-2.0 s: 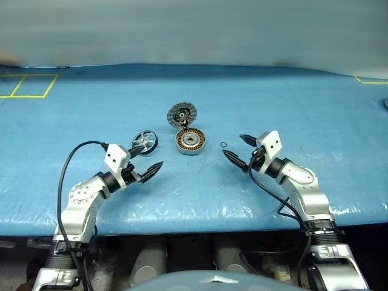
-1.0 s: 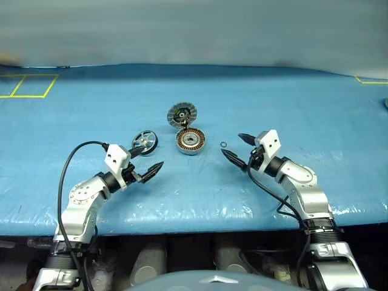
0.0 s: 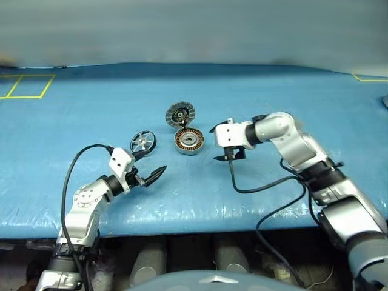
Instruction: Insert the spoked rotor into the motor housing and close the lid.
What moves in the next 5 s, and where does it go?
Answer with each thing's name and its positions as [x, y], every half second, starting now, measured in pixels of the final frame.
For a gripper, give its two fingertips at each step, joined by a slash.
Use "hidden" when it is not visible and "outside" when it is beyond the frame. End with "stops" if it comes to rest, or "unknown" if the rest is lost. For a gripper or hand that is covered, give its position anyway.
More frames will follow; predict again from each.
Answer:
motor housing with copper coils: [189, 141] [189, 141] [188, 141] [183, 146] [178, 151] [173, 165] [173, 169] stops
round motor lid: [180, 115] [179, 115] [179, 115] [174, 118] [169, 123] [171, 136] stops
small ring washer: hidden hidden hidden hidden hidden [218, 143] [218, 143] [220, 144] [221, 144] [217, 140] [208, 129]
left gripper: [149, 150]/[167, 165] [150, 155]/[168, 170] [149, 156]/[167, 172] [146, 157]/[165, 171] [143, 157]/[162, 171] [137, 158]/[156, 172] [139, 155]/[158, 169] [146, 155]/[163, 173] [153, 158]/[168, 178] stops
right gripper: [209, 132]/[213, 158] [191, 130]/[196, 159] [187, 131]/[194, 161] [184, 134]/[188, 163] [181, 139]/[181, 165] [177, 154]/[173, 181] [175, 155]/[169, 193] [196, 149]/[185, 171] [230, 144]/[215, 151] [225, 143]/[214, 147] [222, 144]/[216, 146]

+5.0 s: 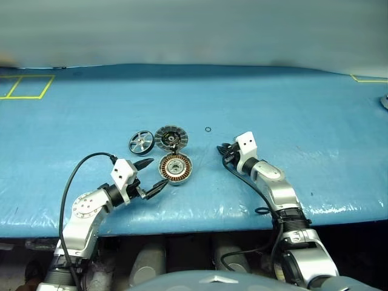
small ring washer: [208, 129] [204, 128] [201, 128] [202, 129] [209, 132] [216, 135] [204, 151] [170, 165] [174, 166] stops
right gripper: [222, 144]/[216, 146] [213, 137]/[206, 140] [205, 130]/[199, 134] [204, 128]/[198, 132] [211, 131]/[205, 134] [218, 133]/[212, 136] [205, 149]/[201, 154] [171, 161]/[169, 168] [174, 162]/[172, 170] stops

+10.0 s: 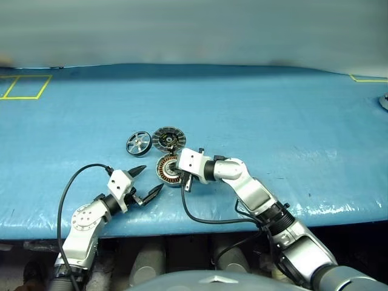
spoked rotor: [139, 144] [140, 143] [137, 144] [138, 144] [138, 144] [138, 145] [136, 147] [131, 150] [129, 149] [141, 163] [154, 161]
left gripper: [146, 165]/[164, 184] [133, 158]/[151, 176] [133, 129]/[145, 149] [134, 130]/[142, 148] [134, 135]/[140, 149] [133, 139]/[140, 148] [134, 142]/[138, 148] [129, 147]/[132, 153] [125, 144]/[128, 153] [138, 157]/[138, 168] [152, 153]/[150, 165]
right gripper: [173, 166]/[172, 169] [165, 158]/[166, 162] [184, 157]/[183, 160] [190, 157]/[189, 160] [192, 157]/[191, 159] [192, 156]/[190, 159] [192, 156]/[190, 159] [193, 156]/[192, 158] [202, 158]/[201, 161] [203, 160]/[201, 162] [204, 165]/[203, 168]

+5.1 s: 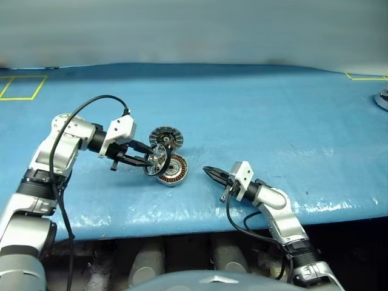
round motor lid: [166, 139] [166, 139] [166, 139] [166, 139] [166, 139] [167, 138] [167, 139] [166, 140] [168, 139] [170, 139] [170, 149]
spoked rotor: [157, 160] [165, 161] [167, 164] [171, 167] stops
left gripper: [155, 152]/[153, 164] [163, 153]/[161, 164] [165, 157]/[163, 169] [169, 154]/[163, 171] [170, 157]/[166, 169] [171, 162]/[169, 166] [173, 174]/[172, 176] [165, 167]/[164, 170] [151, 146]/[152, 149] [157, 123]/[159, 125] [177, 136]/[178, 138]
right gripper: [204, 166]/[203, 169] [206, 165]/[205, 168] [207, 167]/[206, 170] [207, 167]/[206, 169] [207, 166]/[206, 169] [206, 166]/[205, 169] [206, 165]/[204, 168] [206, 160]/[205, 162] [207, 155]/[206, 158] stops

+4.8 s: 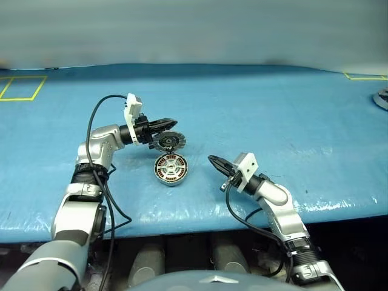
motor housing with copper coils: [171, 169] [172, 170] [173, 165] [174, 160] [174, 160] [173, 161] stops
round motor lid: [169, 141] [171, 159] [173, 162] [175, 157] [174, 157] [173, 157] stops
left gripper: [176, 120]/[178, 122] [178, 160]/[178, 162] [175, 174]/[174, 177] [166, 167]/[167, 170] [156, 166]/[157, 169] [147, 164]/[149, 167] [146, 163]/[147, 166] [145, 163]/[146, 165] stops
right gripper: [209, 155]/[208, 158] [209, 153]/[208, 156] [209, 148]/[208, 151] [201, 143]/[198, 150] [189, 143]/[182, 160] [177, 142]/[166, 165] [174, 147]/[167, 159] [171, 145]/[164, 155] [174, 141]/[163, 159] [175, 142]/[162, 163] [173, 145]/[163, 163]

